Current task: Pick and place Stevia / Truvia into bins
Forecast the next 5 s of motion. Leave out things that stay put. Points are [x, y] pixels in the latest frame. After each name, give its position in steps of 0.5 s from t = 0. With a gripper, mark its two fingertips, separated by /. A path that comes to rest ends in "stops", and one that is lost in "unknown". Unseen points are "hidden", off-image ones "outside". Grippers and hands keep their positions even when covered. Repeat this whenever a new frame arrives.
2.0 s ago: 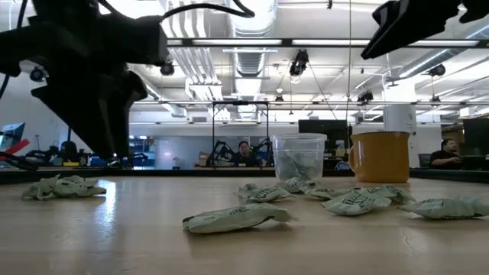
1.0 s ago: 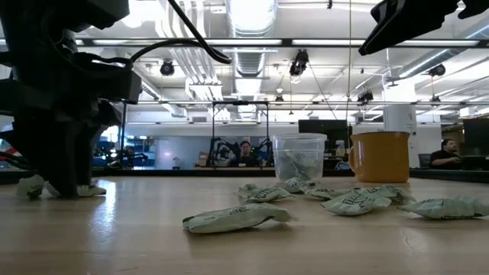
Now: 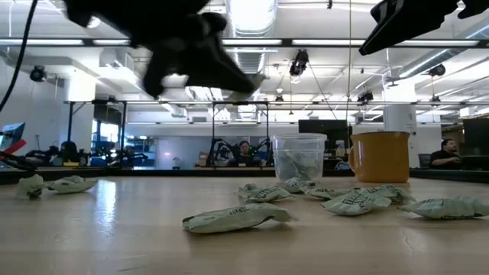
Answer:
pale green sweetener packet: [246, 87] [270, 95] [287, 105] [293, 144] [294, 162] stops
pale green sweetener packet: [384, 194] [384, 194] [384, 194] [384, 194] [384, 194] [384, 194] [384, 194] [384, 194] [383, 194] [379, 190] [367, 175]
robot's left gripper: [248, 87]/[248, 87] [273, 93]/[273, 93] [292, 110]/[292, 110] [289, 112]/[290, 113] [280, 109]/[285, 113] [226, 125]/[222, 127] [198, 140]/[191, 142] stops
robot's right gripper: [365, 52]/[362, 53] [366, 53]/[362, 54] [365, 53]/[362, 54] [366, 53]/[362, 54] [380, 69]/[374, 71] [407, 79]/[391, 83] [388, 133]/[371, 135] [392, 174]/[367, 175] [398, 193]/[376, 191] [397, 197]/[387, 196] [384, 190]/[384, 190]

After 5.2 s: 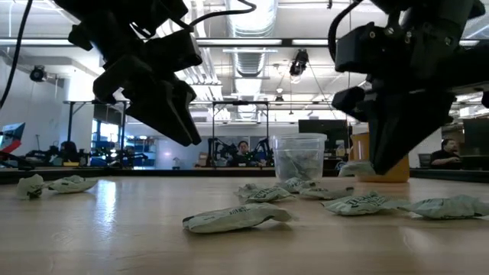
pale green sweetener packet: [361, 169] [344, 153] [326, 138] [308, 122] [305, 158] stops
pale green sweetener packet: [73, 184] [73, 184] [73, 184] [73, 184] [73, 184] [73, 184] [73, 184] [73, 184] [71, 184] [67, 183] [126, 170]
robot's left gripper: [196, 140]/[189, 142] [196, 140]/[189, 142] [198, 139]/[190, 140] [197, 139]/[190, 141] [197, 139]/[190, 141] [164, 159]/[157, 161] [117, 171]/[115, 174] [101, 173]/[102, 177] [86, 183]/[87, 189] [84, 187]/[84, 190] [150, 170]/[150, 171]
robot's right gripper: [376, 171]/[376, 171] [338, 134]/[338, 134] [313, 109]/[313, 109] [316, 122]/[316, 122] [312, 127]/[312, 124] [330, 109]/[331, 103] [355, 64]/[356, 62] [359, 58]/[359, 56] stops

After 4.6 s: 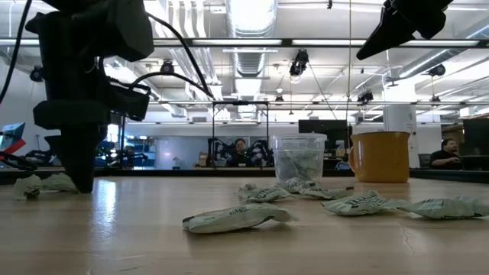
pale green sweetener packet: [66, 183] [152, 153] [239, 98] [261, 95] [290, 123] [293, 143] [295, 158] stops
robot's left gripper: [85, 188]/[84, 189] [176, 157]/[176, 157] [259, 78]/[259, 78] [267, 84]/[267, 84] [299, 110]/[299, 110] [294, 121]/[297, 123] [273, 120]/[276, 123] [224, 138]/[220, 140] [197, 141]/[191, 142] stops
robot's right gripper: [358, 57]/[359, 56] [358, 57]/[358, 56] [358, 58]/[358, 57] [358, 59]/[359, 58] [359, 62]/[359, 61] [360, 63]/[360, 62] [363, 75]/[363, 74] [342, 78]/[339, 78] [303, 120]/[303, 121] [295, 163]/[296, 162] [292, 163]/[298, 164]

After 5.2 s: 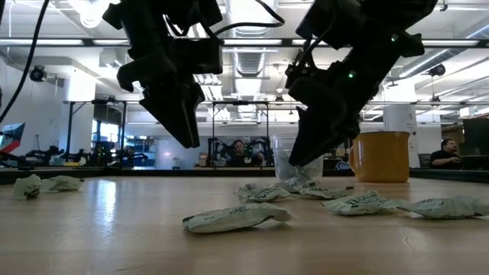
pale green sweetener packet: [300, 183] [300, 183] [300, 183] [302, 183] [302, 176] [300, 158] [300, 144] [300, 129] [301, 144] [301, 154] [301, 154]
robot's left gripper: [194, 143]/[189, 144] [194, 143]/[189, 144] [194, 143]/[189, 144] [188, 150]/[182, 152] [188, 150]/[182, 152] [188, 150]/[182, 152] [190, 150]/[184, 151] [193, 148]/[187, 150] [193, 149]/[187, 150] [142, 133]/[139, 134] [93, 152]/[94, 155]
robot's right gripper: [292, 164]/[299, 164] [296, 170]/[303, 170] [295, 176]/[303, 176] [292, 184]/[298, 184] [296, 184]/[297, 183] [288, 142]/[288, 142] [292, 107]/[292, 107] [298, 130]/[298, 130] [298, 133]/[300, 129] [314, 92]/[315, 89] [330, 64]/[330, 64]

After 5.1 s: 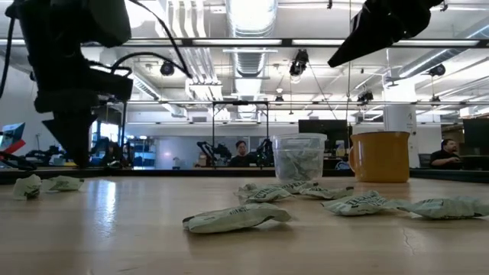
pale green sweetener packet: [62, 183] [62, 183] [61, 183] [59, 182] [69, 179] [122, 157] [175, 134] [228, 115] [276, 123] [289, 132] [292, 148]
robot's left gripper: [85, 158]/[86, 161] [85, 163]/[88, 165] [74, 180]/[77, 183] [68, 185]/[70, 188] [68, 185]/[70, 188] [72, 182]/[72, 183] [180, 134]/[180, 135] [237, 107]/[237, 107] [284, 119]/[284, 119] [296, 115]/[297, 115] [293, 125]/[297, 123]
robot's right gripper: [330, 65]/[330, 65] [330, 65]/[330, 65] [330, 65]/[330, 65] [331, 66]/[330, 66] [331, 67]/[330, 67] [332, 68]/[331, 68] [331, 68]/[331, 68] [331, 69]/[331, 69] [332, 70]/[331, 70] [335, 76]/[334, 75] [335, 77]/[334, 76]

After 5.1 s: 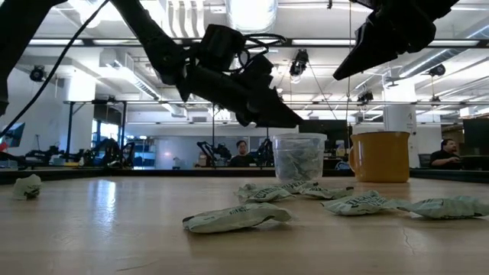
pale green sweetener packet: [293, 187] [293, 187] [293, 187] [292, 187] [291, 187] [299, 179] [302, 169] [302, 158] [303, 147] stops
robot's left gripper: [292, 123]/[298, 121] [237, 125]/[232, 120] [186, 138]/[173, 134] [186, 137]/[173, 132] [187, 137]/[174, 132] [186, 138]/[173, 133] [188, 138]/[176, 133] [190, 137]/[179, 134] [191, 136]/[181, 134] [135, 165]/[127, 163] [84, 165]/[60, 161]
robot's right gripper: [336, 78]/[335, 78] [344, 109]/[337, 110] [303, 153]/[297, 150] [311, 175]/[303, 170] [305, 189]/[298, 183] [308, 181]/[307, 181] [302, 124]/[302, 124] [307, 127]/[307, 127] [308, 133]/[309, 130] [318, 108]/[321, 103] [337, 71]/[337, 70]

